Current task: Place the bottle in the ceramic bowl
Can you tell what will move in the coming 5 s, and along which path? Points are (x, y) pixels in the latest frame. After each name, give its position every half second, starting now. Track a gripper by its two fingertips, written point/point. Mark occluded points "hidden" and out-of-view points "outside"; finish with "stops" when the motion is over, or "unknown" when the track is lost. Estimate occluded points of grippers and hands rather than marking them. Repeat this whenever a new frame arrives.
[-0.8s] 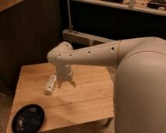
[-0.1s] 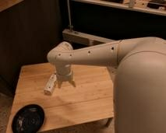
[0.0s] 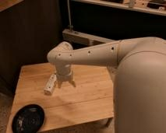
robot's right gripper: (59, 86)/(75, 85) (59, 87)/(75, 85) (59, 87)/(75, 85) (59, 86)/(75, 85) (55, 79)/(71, 78) (44, 66)/(60, 67) (47, 68)/(61, 72) (50, 69)/(63, 75) (51, 72)/(63, 78) (49, 74)/(61, 79) (46, 76)/(58, 80)

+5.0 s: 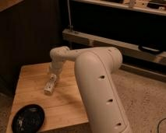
white-labelled plastic bottle: (51, 84) (51, 84) (51, 84) (51, 84) (51, 84) (47, 85) (38, 94) (35, 96) (31, 101) (27, 107) (26, 111)
robot's right gripper: (46, 76)/(58, 80) (46, 79)/(59, 83) (46, 80)/(58, 84) (47, 82)/(55, 84) (50, 83)/(51, 83) (47, 85)/(48, 85) (36, 95)/(37, 95) (35, 95)/(36, 95) (32, 99)/(33, 99) (24, 108)/(27, 107) (20, 114)/(30, 107)

